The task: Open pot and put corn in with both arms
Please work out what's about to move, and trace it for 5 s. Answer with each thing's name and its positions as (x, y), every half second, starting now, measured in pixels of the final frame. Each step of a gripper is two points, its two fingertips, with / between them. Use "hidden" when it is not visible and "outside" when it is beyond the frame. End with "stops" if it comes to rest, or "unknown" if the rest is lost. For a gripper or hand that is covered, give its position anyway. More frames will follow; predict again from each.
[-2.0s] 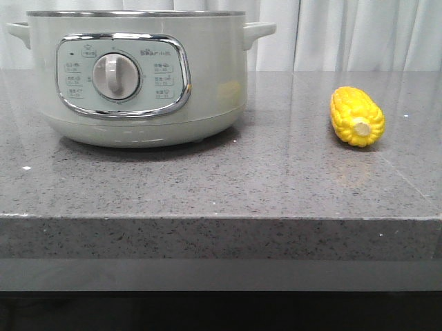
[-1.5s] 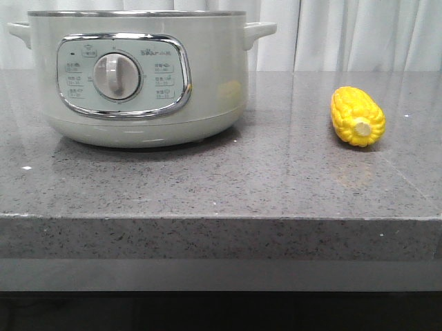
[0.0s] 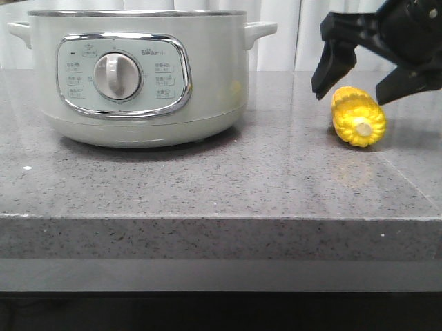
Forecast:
yellow corn cob: (356, 117) (352, 117) (269, 65) (186, 14) hidden hidden hidden hidden hidden hidden hidden
right gripper: (318, 96)/(380, 101) (327, 108)/(362, 101) outside outside outside (149, 10)/(184, 11) outside outside outside outside outside

